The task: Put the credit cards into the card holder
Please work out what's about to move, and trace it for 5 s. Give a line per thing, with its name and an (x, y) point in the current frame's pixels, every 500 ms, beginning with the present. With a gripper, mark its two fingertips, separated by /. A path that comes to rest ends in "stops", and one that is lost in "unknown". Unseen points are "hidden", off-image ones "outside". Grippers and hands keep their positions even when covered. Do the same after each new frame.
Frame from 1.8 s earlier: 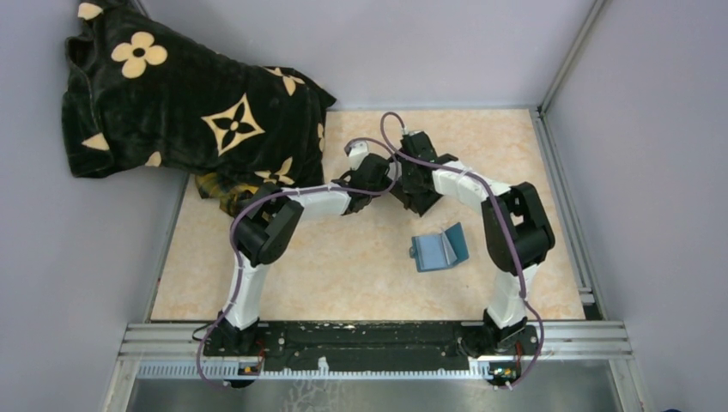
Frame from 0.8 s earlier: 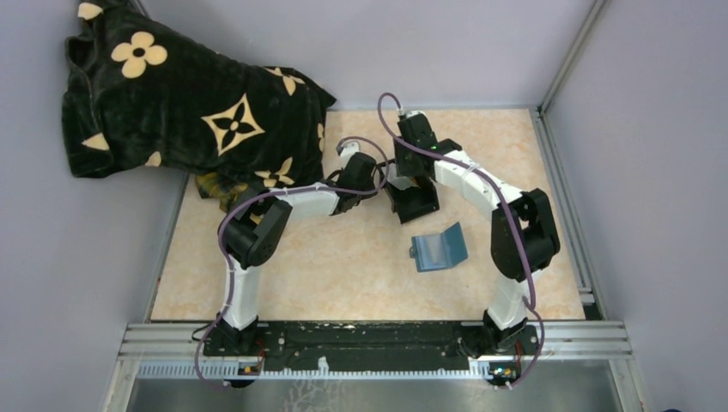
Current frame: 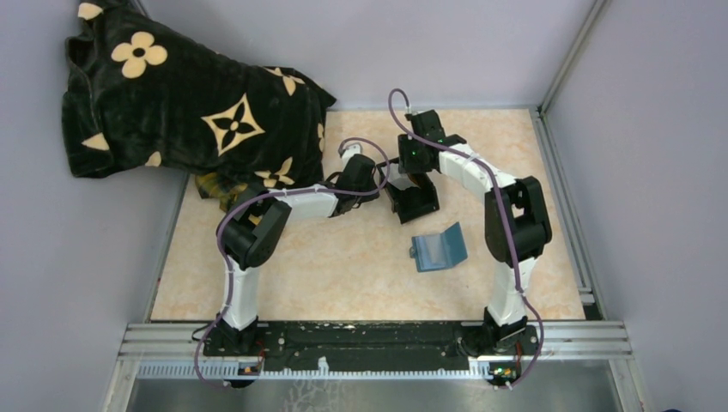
gold credit card with black stripe: hidden hidden hidden (413, 180) (417, 177) (424, 177) (420, 215) (417, 240) stops
robot's left gripper: (371, 190)/(376, 189) (377, 189)/(382, 188) (379, 189)/(384, 188) (380, 189)/(385, 188) (380, 191)/(386, 190) (392, 180)/(401, 180) (400, 198)/(409, 204) (412, 222)/(416, 231) (416, 238)/(416, 240) (416, 239)/(416, 239) (413, 235)/(413, 235)
robot's right gripper: (400, 170)/(411, 169) (399, 173)/(408, 173) (400, 173)/(405, 173) (402, 172)/(404, 172) (411, 168)/(411, 168) (431, 168)/(431, 168) (426, 207)/(426, 207) (425, 228)/(425, 228) (422, 232)/(422, 232) (425, 230)/(427, 230) (453, 221)/(460, 222)

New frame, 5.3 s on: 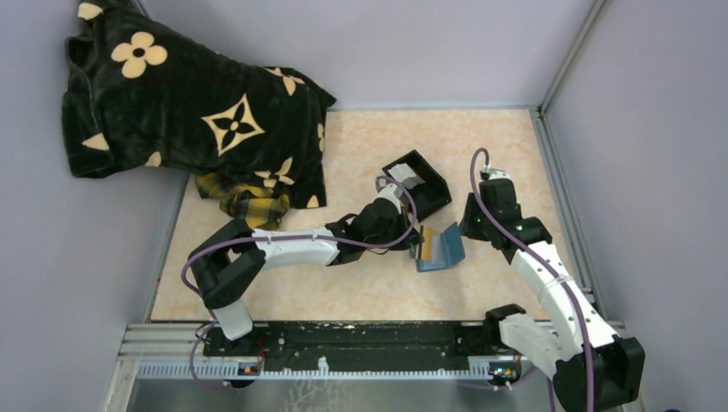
gold credit card with black stripe: (424, 242) (417, 243) (415, 245) (416, 248) (416, 250) (415, 252) stops
robot's left gripper: (422, 237)/(422, 237) (412, 240)/(412, 240) (411, 240)/(411, 240) (413, 244)/(413, 244) (414, 248)/(414, 248) (413, 250)/(413, 250) stops
robot's right gripper: (462, 225)/(470, 227) (464, 227)/(471, 228) (462, 229)/(470, 230) (461, 231)/(467, 232) (460, 234)/(462, 235) (459, 235)/(459, 235) stops

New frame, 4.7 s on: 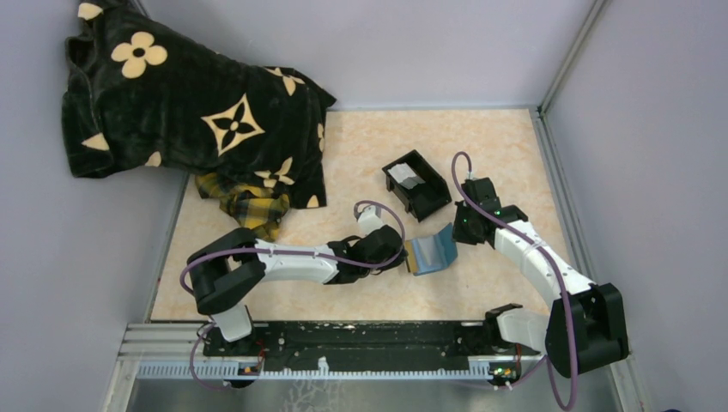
blue card holder: (433, 252) (433, 252) (433, 252) (432, 252) (431, 252) (429, 253) (429, 253) (428, 253) (422, 255) (416, 258) (409, 261)
robot's right gripper: (454, 238)/(454, 238) (454, 238)/(454, 238) (454, 238)/(454, 238) (455, 239)/(455, 239) (454, 239)/(454, 239) (454, 242)/(454, 242) (454, 242)/(454, 242) (454, 243)/(454, 243) (449, 247)/(449, 247) (438, 252)/(438, 252) (436, 251)/(440, 251)

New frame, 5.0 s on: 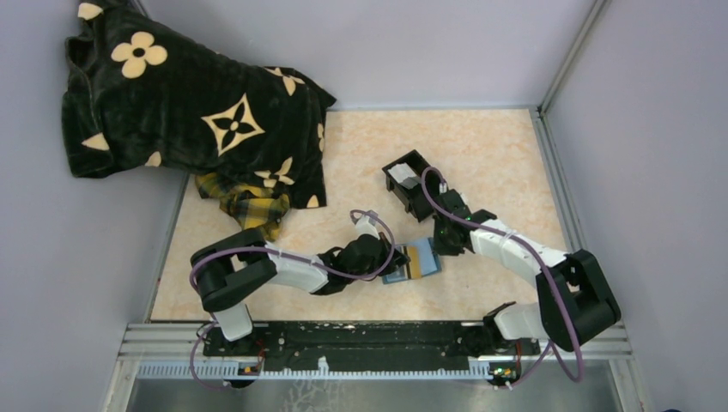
blue card holder: (409, 261) (409, 261) (409, 261) (410, 262) (411, 262) (411, 262) (412, 262) (414, 263) (416, 264) (420, 266) (423, 267)
robot's right gripper: (436, 251)/(440, 252) (436, 245)/(443, 246) (423, 245)/(429, 245) (420, 246)/(426, 246) (421, 250)/(423, 250) (421, 252)/(421, 252) (419, 254)/(419, 254) (418, 255)/(418, 255) (419, 257)/(419, 257) (419, 257)/(419, 257) (422, 255)/(427, 254)

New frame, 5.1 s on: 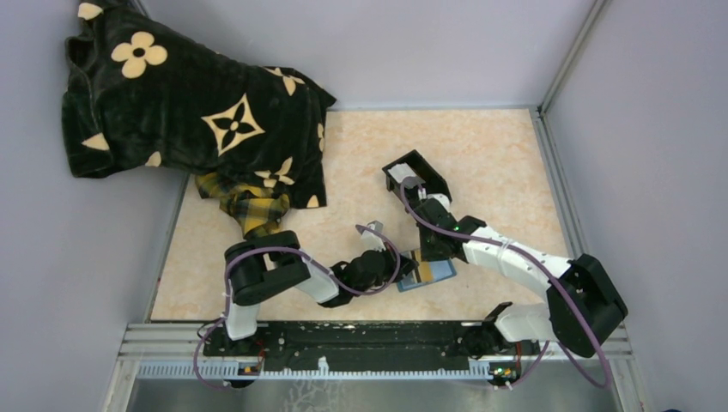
robot's right gripper: (425, 255)/(430, 255) (438, 246)/(443, 246) (448, 250)/(449, 250) stops

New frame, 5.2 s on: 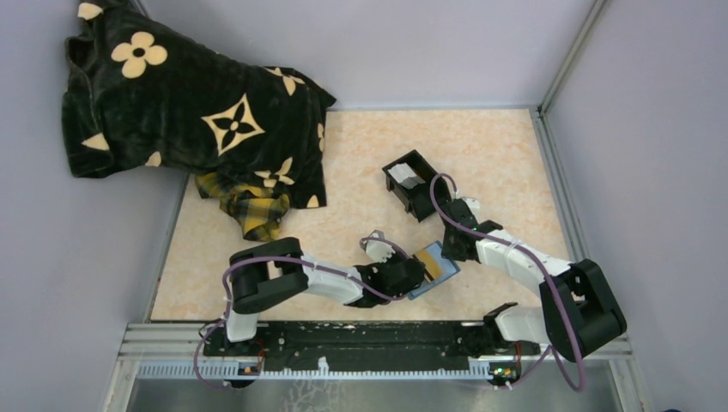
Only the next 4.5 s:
robot's left gripper: (422, 266)/(422, 266) (431, 267)/(432, 266) (431, 267)/(434, 265) (427, 268)/(432, 265) (423, 269)/(432, 263) (420, 269)/(434, 262) (416, 268)/(434, 262) (416, 268)/(436, 264) (416, 268)/(438, 268) (420, 265)/(442, 270)
robot's right gripper: (449, 255)/(449, 255) (449, 255)/(449, 255) (450, 254)/(450, 254) (446, 256)/(446, 256) (447, 258)/(447, 258) (446, 256)/(447, 256) (445, 251)/(445, 251) (442, 250)/(443, 250) (443, 249)/(443, 249) (437, 246)/(437, 246)

